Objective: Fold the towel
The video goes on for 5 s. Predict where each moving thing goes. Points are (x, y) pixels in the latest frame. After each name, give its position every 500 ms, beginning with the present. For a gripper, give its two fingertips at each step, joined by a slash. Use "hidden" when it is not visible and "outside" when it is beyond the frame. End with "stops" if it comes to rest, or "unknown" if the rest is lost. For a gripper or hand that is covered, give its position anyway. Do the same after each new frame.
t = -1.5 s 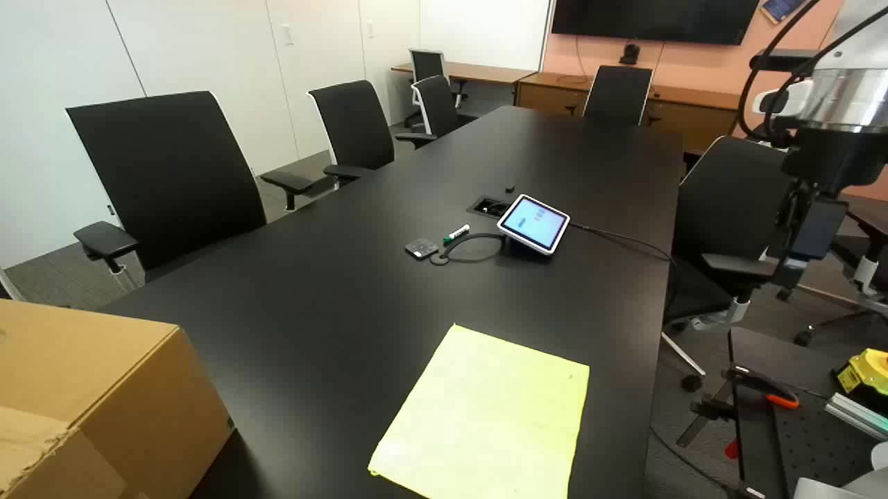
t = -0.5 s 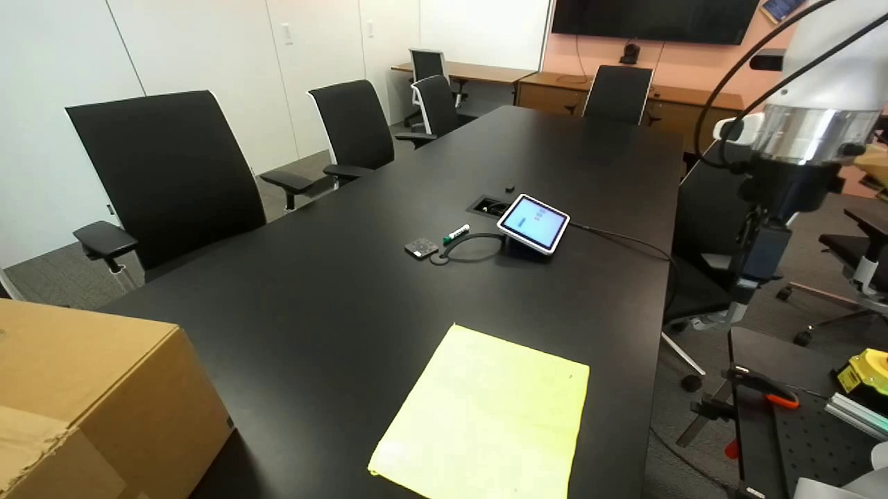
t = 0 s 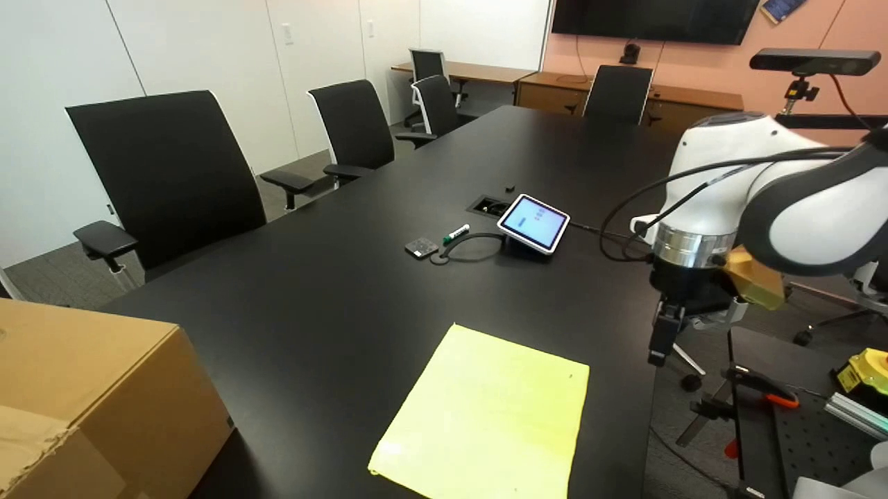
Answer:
gripper: (664, 328)/(657, 360) (613, 357)/(600, 387) (580, 371)/(564, 397) (572, 363)/(554, 387) (567, 368)/(555, 383) (565, 377)/(563, 380) (566, 375)/(564, 378) (559, 366)/(556, 369) (546, 354)/(543, 357) (523, 344)/(520, 346) (496, 343)/(492, 346)

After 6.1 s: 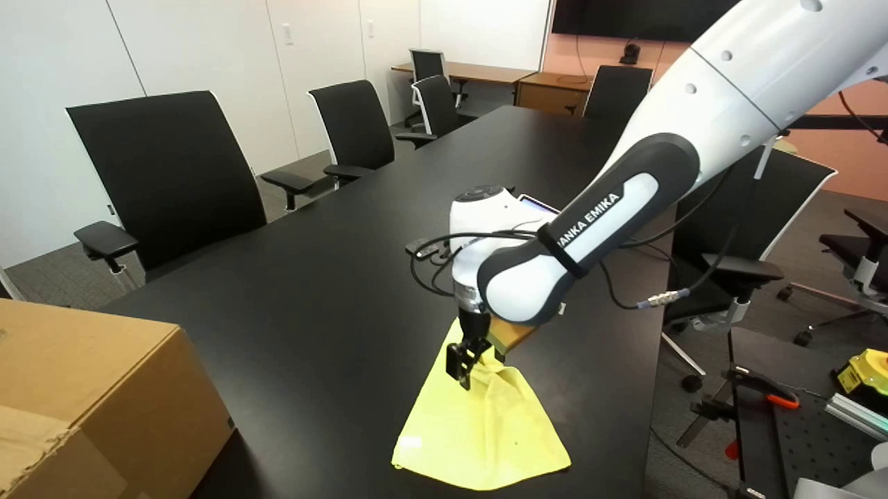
yellow towel: (479, 416) (478, 415) (477, 414) (477, 414) (477, 414) (477, 414) (477, 414) (475, 414) (472, 413) (467, 411) (454, 408)
gripper: (499, 359)/(468, 384) (562, 414)/(536, 450) (573, 437)/(547, 471) (568, 435)/(541, 466) (567, 438)/(540, 469) (569, 441)/(542, 472) (562, 439)/(536, 468) (552, 445)/(539, 460) (547, 454)/(546, 456) (531, 440)/(528, 443) (474, 414)/(472, 416)

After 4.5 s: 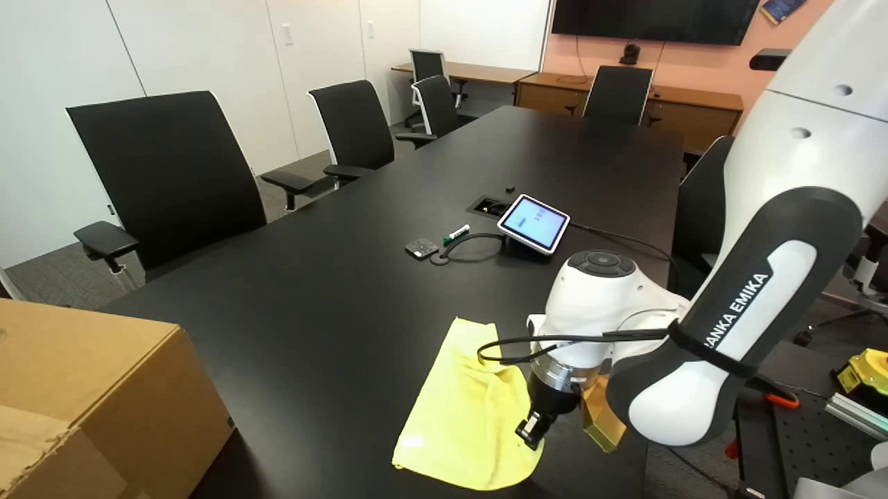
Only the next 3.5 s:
yellow towel: (468, 412) (455, 408) (446, 408) stops
gripper: (534, 442)/(531, 445) (478, 415)/(476, 417) (428, 422)/(427, 425) (402, 427)/(394, 441) (406, 401)/(380, 441) (512, 364)/(486, 407) (591, 324)/(566, 363) (663, 289)/(649, 327)

